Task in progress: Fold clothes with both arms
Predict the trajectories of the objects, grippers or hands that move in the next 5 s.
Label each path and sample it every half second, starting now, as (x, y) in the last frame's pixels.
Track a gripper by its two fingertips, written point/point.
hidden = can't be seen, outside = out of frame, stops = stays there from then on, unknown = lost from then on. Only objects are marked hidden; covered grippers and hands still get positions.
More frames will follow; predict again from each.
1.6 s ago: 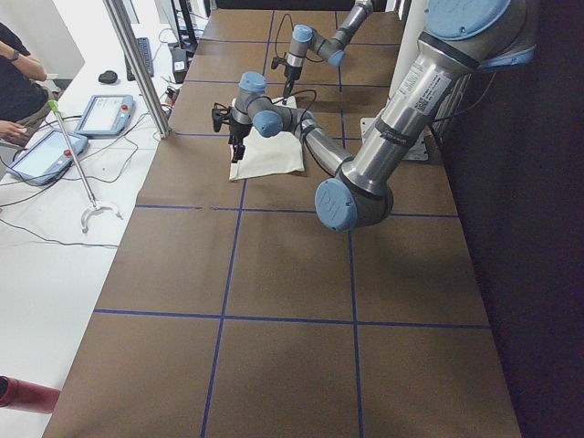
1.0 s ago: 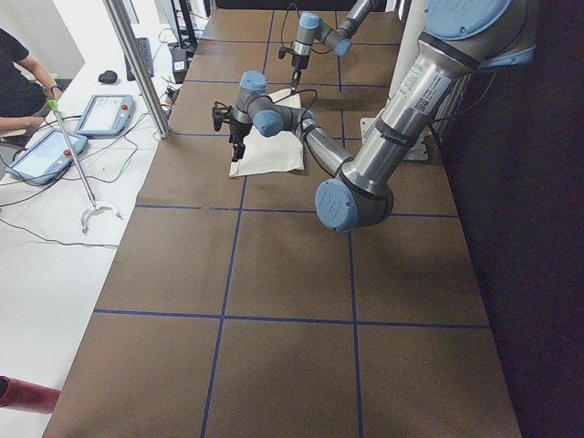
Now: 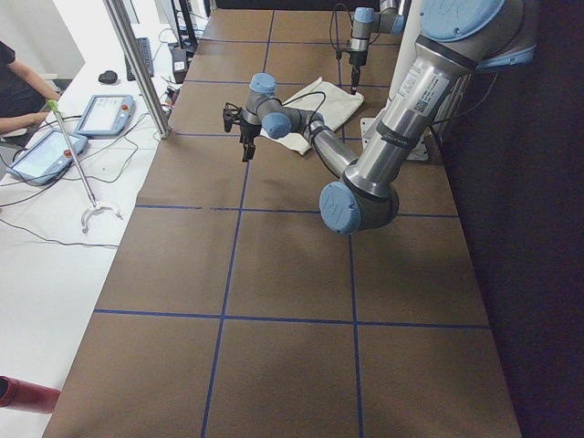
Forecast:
cream cloth garment: (310, 114) (309, 114) (308, 115) (308, 115) (306, 116) (296, 125) (286, 131) (275, 137) (270, 139) stops
robot's left gripper: (242, 162)/(240, 144) (295, 155)/(290, 138) (311, 151)/(305, 138) (308, 153)/(302, 141) (304, 149)/(303, 146) (285, 152)/(284, 151) (235, 148)/(235, 148) (219, 153)/(219, 151) (220, 154)/(217, 137) (238, 144)/(236, 124) (245, 141)/(243, 121)
robot's right gripper: (356, 96)/(355, 93) (322, 84)/(324, 83) (307, 83)/(310, 82) (306, 82)/(309, 81) (306, 82)/(309, 81) (305, 82)/(308, 81) (305, 81)/(308, 81) (305, 82)/(307, 81) (303, 90)/(305, 86) (300, 107)/(301, 97) (304, 121)/(304, 108)

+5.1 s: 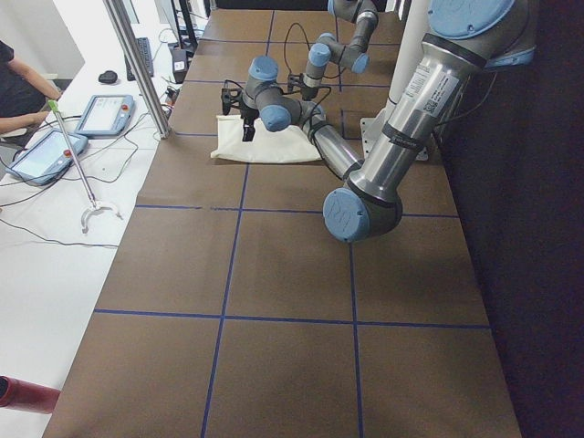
robot's left gripper: (245, 141)/(244, 121) (245, 141)/(244, 120) (245, 141)/(244, 120) (246, 140)/(244, 119) (246, 138)/(245, 117) (250, 139)/(249, 118) (286, 146)/(278, 129) (314, 158)/(304, 145) (317, 161)/(309, 150) (323, 159)/(315, 149) (322, 155)/(322, 155)
robot's right gripper: (304, 122)/(304, 109) (309, 123)/(309, 109) (308, 122)/(308, 108) (306, 119)/(306, 105) (304, 109)/(304, 95) (302, 103)/(301, 89) (301, 101)/(301, 89) (301, 102)/(302, 92) stops

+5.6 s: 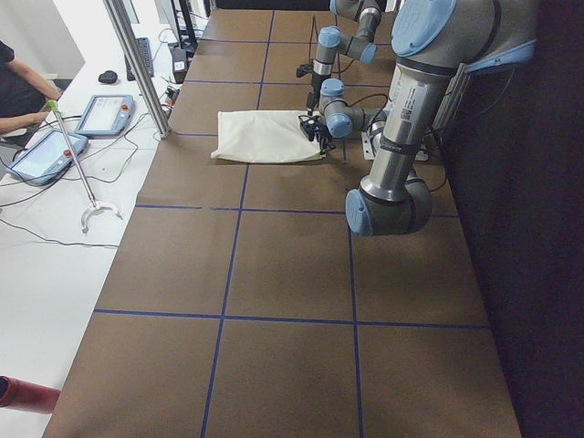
cream cloth garment: (270, 137) (270, 137) (270, 136) (270, 136) (270, 136) (270, 136) (273, 136) (284, 136) (293, 136) (284, 137) (274, 139)
robot's left gripper: (323, 154)/(323, 153) (324, 148)/(323, 147) (324, 147)/(323, 147) (323, 147)/(323, 147) (323, 148)/(323, 148) (323, 147)/(323, 147) (327, 138)/(327, 138) (352, 130)/(352, 129) (338, 128)/(337, 127) (283, 133)/(283, 132) (258, 141)/(258, 140)
robot's right gripper: (311, 116)/(319, 109) (315, 127)/(325, 119) (318, 127)/(329, 118) (319, 127)/(328, 119) (320, 127)/(325, 122) (319, 124)/(320, 124) (327, 116)/(328, 116) (351, 112)/(351, 111) (323, 105)/(323, 104) (286, 104)/(287, 104) (258, 115)/(260, 114)

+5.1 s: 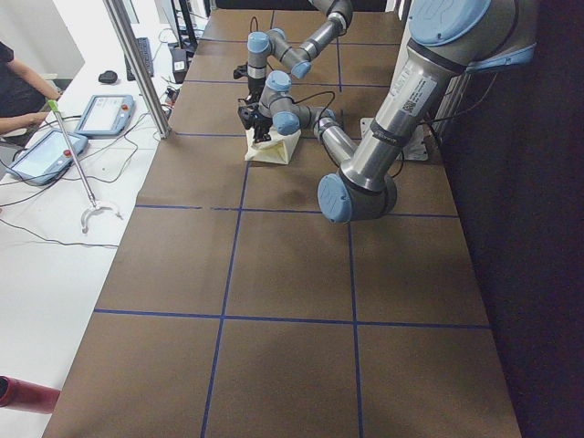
robot's left gripper: (257, 142)/(256, 141) (256, 147)/(251, 132) (267, 148)/(262, 128) (281, 146)/(276, 126) (284, 150)/(281, 131) (284, 152)/(281, 132) (293, 158)/(290, 138) (313, 153)/(311, 133) (307, 156)/(304, 136) (295, 159)/(292, 139) (292, 156)/(289, 137)
robot's right gripper: (256, 116)/(259, 114) (243, 108)/(253, 101) (241, 84)/(252, 78) (241, 70)/(250, 65) stops

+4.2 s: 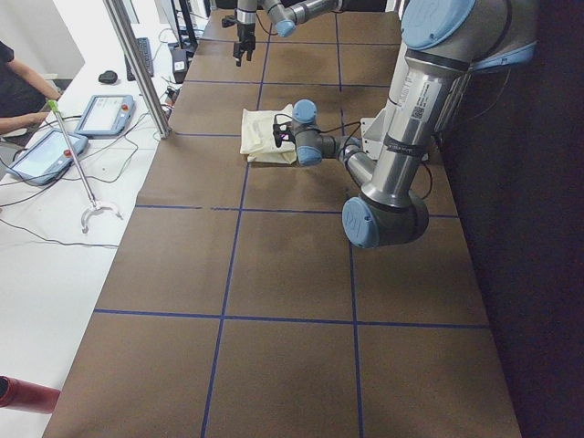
robot's left gripper: (300, 158)/(297, 138) (293, 159)/(290, 139) (292, 155)/(290, 135) (305, 154)/(303, 135) (317, 151)/(315, 132) (320, 157)/(318, 137) (276, 173)/(278, 152) (225, 201)/(234, 180) (196, 253)/(216, 231) (214, 297)/(234, 271) (223, 324)/(239, 295)
robot's right gripper: (240, 68)/(249, 63) (240, 68)/(249, 63) (240, 68)/(249, 63) (240, 68)/(249, 63) (240, 67)/(249, 62) (241, 65)/(250, 60) (244, 57)/(250, 51) (252, 34)/(253, 25) (275, 12)/(273, 5) (283, 3)/outside (282, 5)/outside

